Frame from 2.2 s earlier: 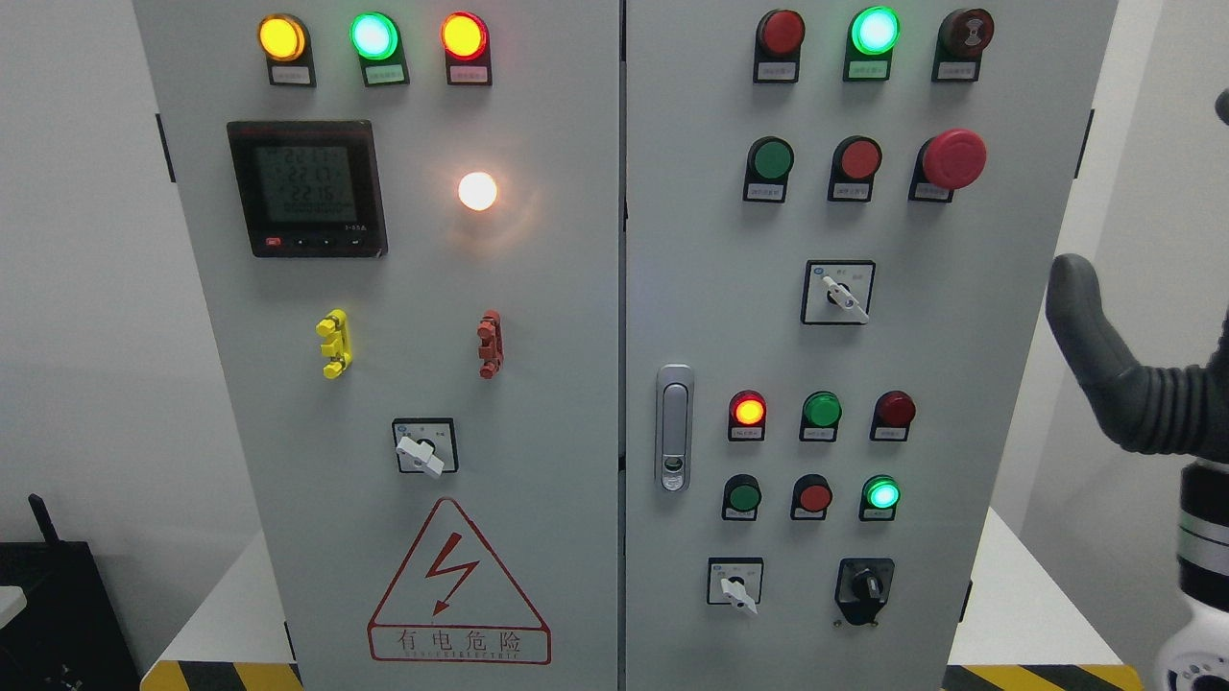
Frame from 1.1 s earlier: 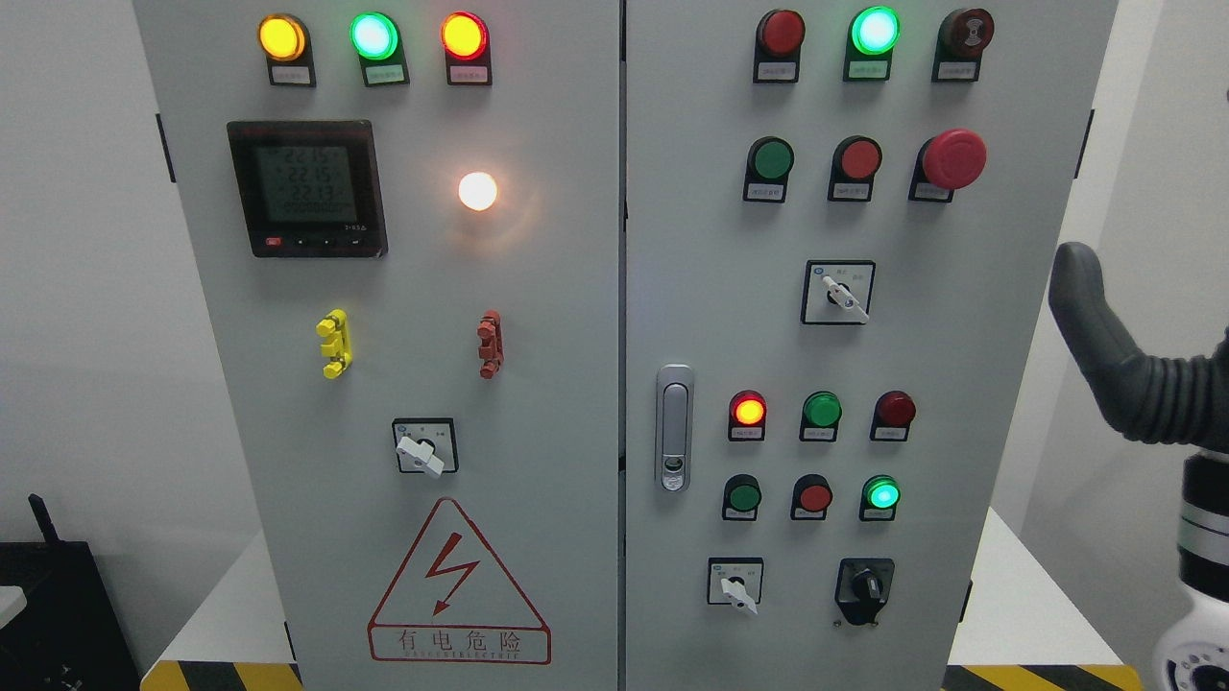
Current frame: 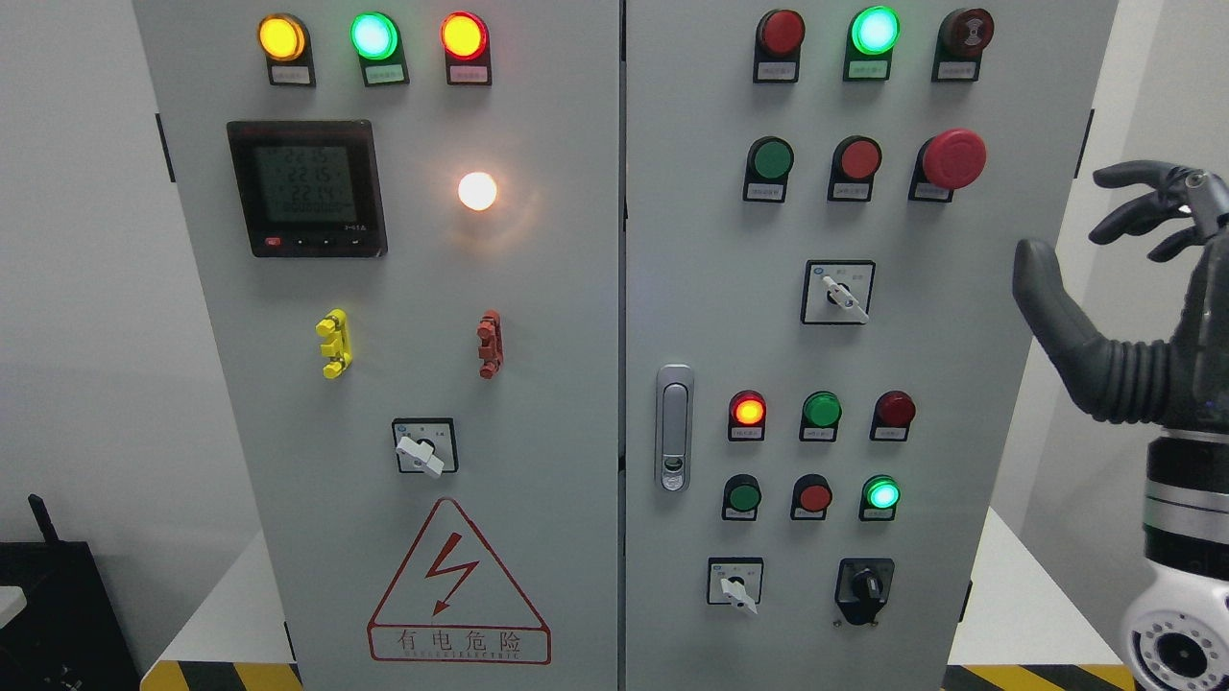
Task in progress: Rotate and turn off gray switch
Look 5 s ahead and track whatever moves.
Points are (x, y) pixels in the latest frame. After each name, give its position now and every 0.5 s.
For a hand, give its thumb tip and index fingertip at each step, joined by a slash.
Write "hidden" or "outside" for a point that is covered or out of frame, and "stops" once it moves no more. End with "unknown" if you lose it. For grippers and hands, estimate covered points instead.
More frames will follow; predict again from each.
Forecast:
gray robot hand: (1031, 244)/(1097, 177) (966, 269)/(1014, 251) (924, 286)/(973, 276) (882, 303)/(932, 301) (849, 313)/(899, 317) (834, 311)/(884, 314) (823, 307)/(873, 309) (824, 301)/(867, 309) stops

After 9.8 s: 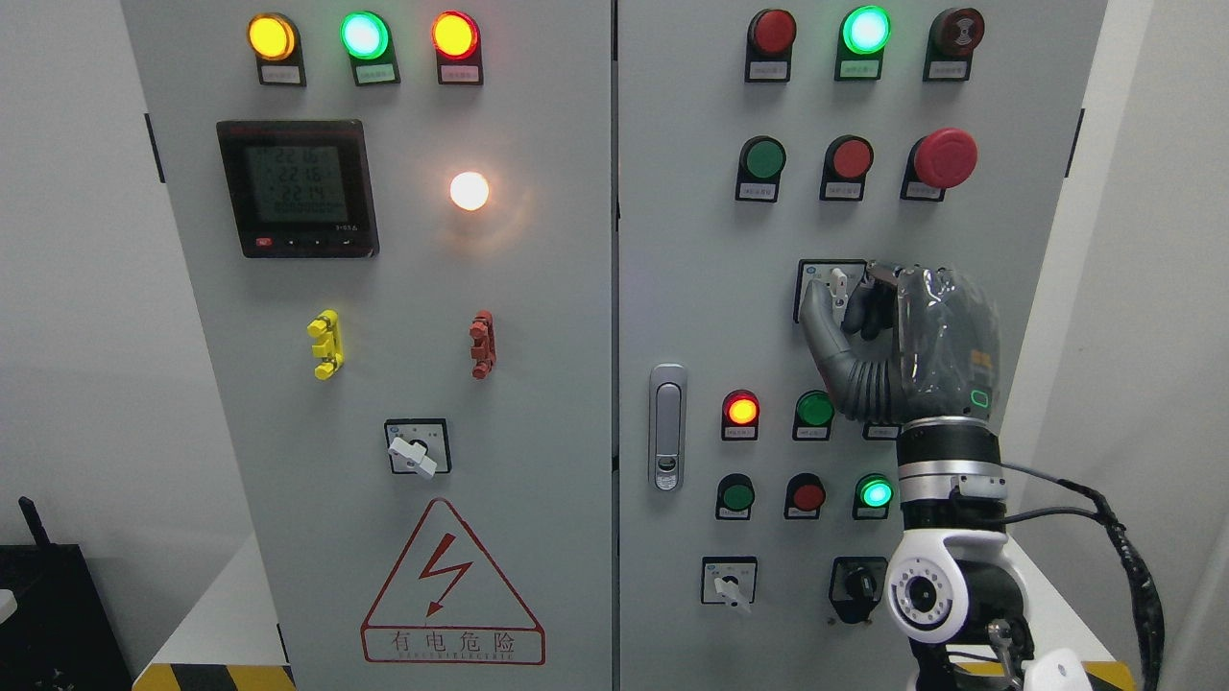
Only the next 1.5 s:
gray robot hand: (814, 286)/(845, 328) (829, 308)/(859, 331) (845, 329)/(874, 335) (873, 365)/(911, 312)

